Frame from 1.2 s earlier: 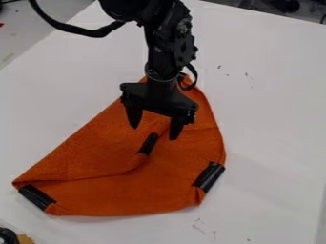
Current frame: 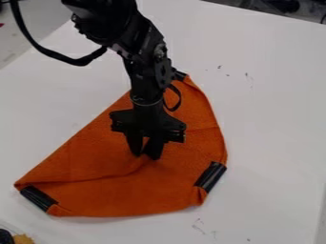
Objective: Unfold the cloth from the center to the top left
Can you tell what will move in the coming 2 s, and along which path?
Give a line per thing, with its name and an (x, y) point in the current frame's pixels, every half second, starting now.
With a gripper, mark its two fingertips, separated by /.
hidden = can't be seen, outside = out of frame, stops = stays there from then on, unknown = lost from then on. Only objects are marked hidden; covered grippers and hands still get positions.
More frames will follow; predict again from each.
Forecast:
orange cloth with taped corners: (139, 157) (139, 157) (138, 153) (127, 138) (115, 128)
black robot gripper: (137, 156)/(155, 159) (135, 148)/(146, 148) (101, 111)/(112, 111) (75, 91)/(84, 93) (55, 86)/(67, 86)

